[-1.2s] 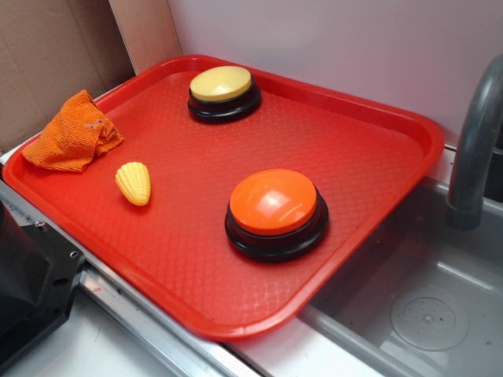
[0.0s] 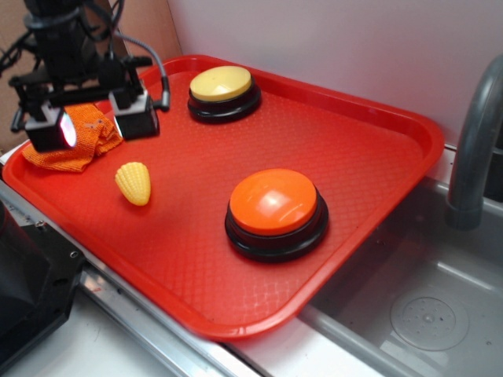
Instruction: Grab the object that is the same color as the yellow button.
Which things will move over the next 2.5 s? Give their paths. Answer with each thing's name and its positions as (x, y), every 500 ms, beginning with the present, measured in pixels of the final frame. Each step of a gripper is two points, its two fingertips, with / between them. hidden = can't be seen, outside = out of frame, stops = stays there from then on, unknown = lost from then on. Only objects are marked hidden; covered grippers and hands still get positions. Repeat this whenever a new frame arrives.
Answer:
yellow toy corn: (134, 183) (134, 183) (136, 182) (119, 135) (85, 59) (107, 52)
robot's right gripper: (73, 149)/(140, 140) (107, 194)/(167, 180) (132, 200)/(184, 193) (122, 170)/(169, 169) (104, 73)/(137, 84) (126, 64)/(147, 76)

